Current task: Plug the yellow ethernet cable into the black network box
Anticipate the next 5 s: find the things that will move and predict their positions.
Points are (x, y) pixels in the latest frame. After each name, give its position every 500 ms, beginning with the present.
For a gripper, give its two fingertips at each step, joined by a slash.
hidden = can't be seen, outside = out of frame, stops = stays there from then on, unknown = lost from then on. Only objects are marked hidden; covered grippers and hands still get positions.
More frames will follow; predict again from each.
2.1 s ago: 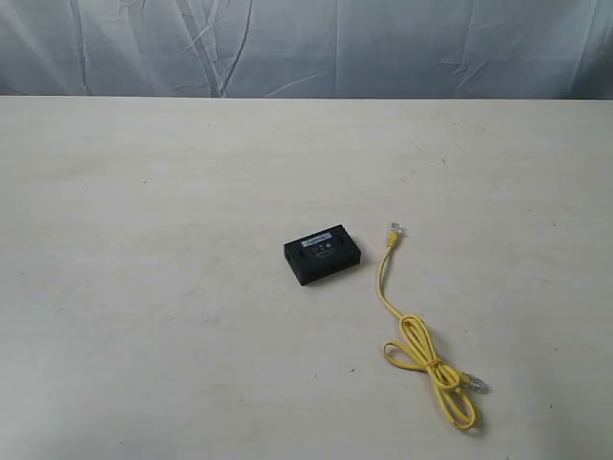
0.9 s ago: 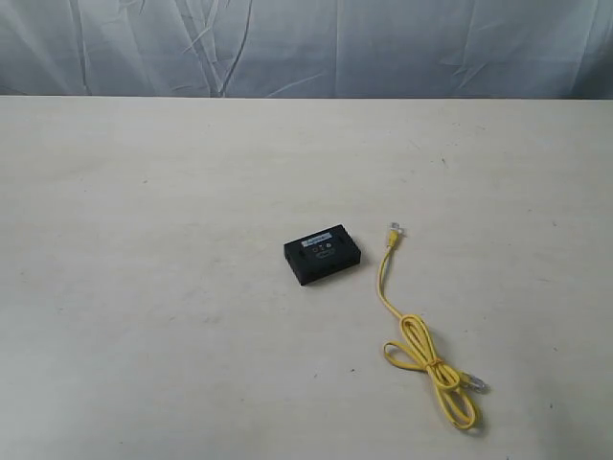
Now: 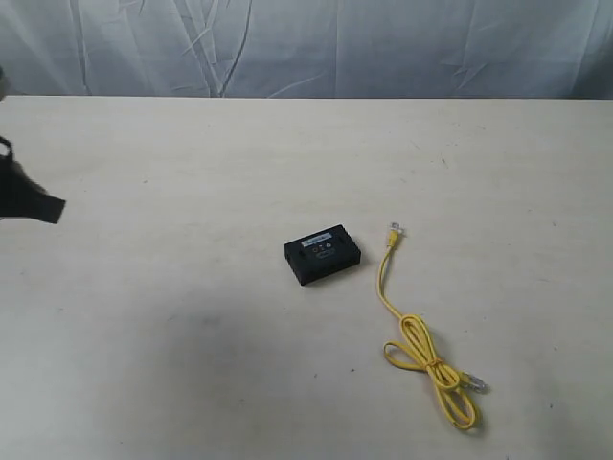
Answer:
black network box: (322, 255) (322, 255) (322, 255) (315, 263) (305, 274) stops
robot's left gripper: (40, 203)/(41, 203) (231, 180)/(231, 180) (338, 197)/(338, 197) (367, 222)/(368, 222) (338, 249)/(339, 249) (336, 206)/(336, 206) (260, 152)/(261, 152) (193, 198)/(194, 199) (188, 202)/(188, 202) (190, 200)/(190, 200) (196, 204)/(196, 204)
robot's right gripper: outside outside outside outside outside outside outside outside outside outside (592, 124)/(592, 124)

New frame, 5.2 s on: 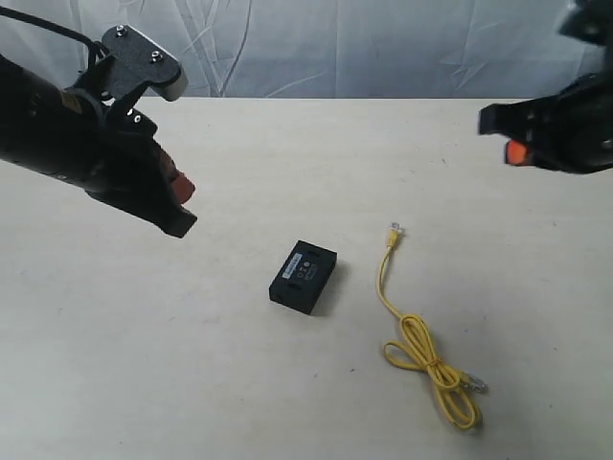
yellow ethernet cable: (428, 355) (428, 355) (428, 355) (428, 355) (428, 355) (483, 334) (522, 308) (521, 289) (499, 293) (487, 300) (482, 297)
robot's left gripper: (193, 197)/(194, 197) (192, 194)/(193, 194) (192, 194)/(193, 194) (192, 193)/(192, 194) (192, 193)/(192, 194) (192, 193)/(192, 194) (191, 195)/(192, 195) (195, 217)/(195, 217) (212, 226)/(212, 227) (245, 254)/(245, 254) (253, 263)/(253, 263)
robot's right gripper: (502, 155)/(502, 155) (387, 242)/(387, 242) (380, 250)/(380, 250) (360, 245)/(398, 251) (359, 258)/(397, 268) (391, 269)/(393, 269) (431, 258)/(433, 257) (420, 269)/(421, 268) (402, 286)/(402, 285) (395, 315)/(395, 314) (373, 320)/(373, 319)

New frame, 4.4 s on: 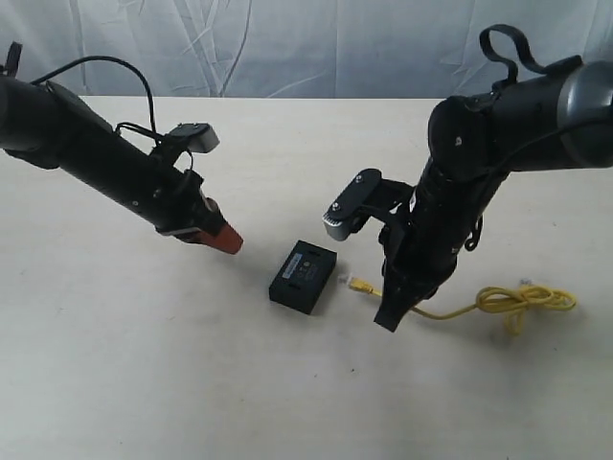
yellow ethernet cable: (488, 300) (483, 298) (478, 295) (473, 293) (476, 295) (478, 296) (476, 295) (478, 288) (475, 285) (466, 287) (465, 286)
robot's left gripper: (243, 251)/(243, 251) (251, 263)/(251, 263) (259, 269)/(259, 270) (261, 268)/(261, 268) (282, 268)/(283, 268) stops
robot's right gripper: (391, 304)/(391, 303) (374, 322)/(375, 321) (375, 315)/(375, 314) (378, 306)/(378, 305) (380, 307)/(380, 306) (385, 317)/(385, 316) (379, 303)/(379, 302) (389, 306)/(389, 305) (390, 303)/(390, 302) (374, 303)/(374, 302) (373, 307)/(373, 306)

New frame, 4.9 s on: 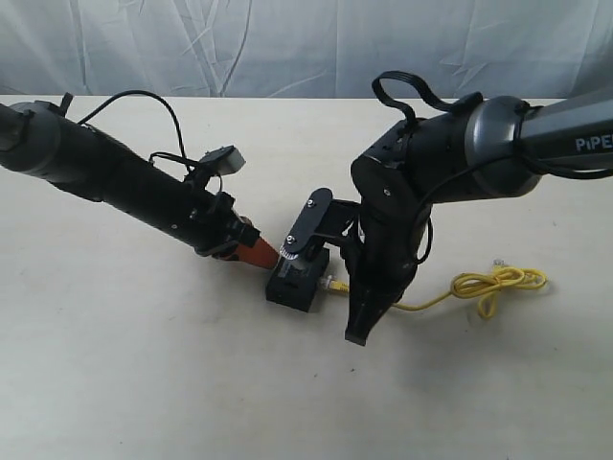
yellow ethernet cable: (465, 287) (465, 286) (465, 285) (465, 284) (457, 284) stops
robot's left gripper: (281, 266)/(281, 266) (281, 266)/(281, 266) (281, 266)/(281, 266) (280, 266)/(281, 266) (280, 266)/(281, 266) (279, 265)/(279, 265) (280, 266)/(280, 266) (274, 263)/(274, 263) (204, 191)/(204, 191) (79, 118)/(79, 118) outside
robot's right gripper: (372, 304)/(372, 303) (373, 307)/(373, 306) (377, 301)/(377, 300) (373, 301)/(373, 300) (363, 298)/(363, 297) (354, 299)/(354, 298) (341, 307)/(354, 279) (338, 292)/(358, 255) (362, 254)/(363, 253) (482, 183)/(483, 183) outside

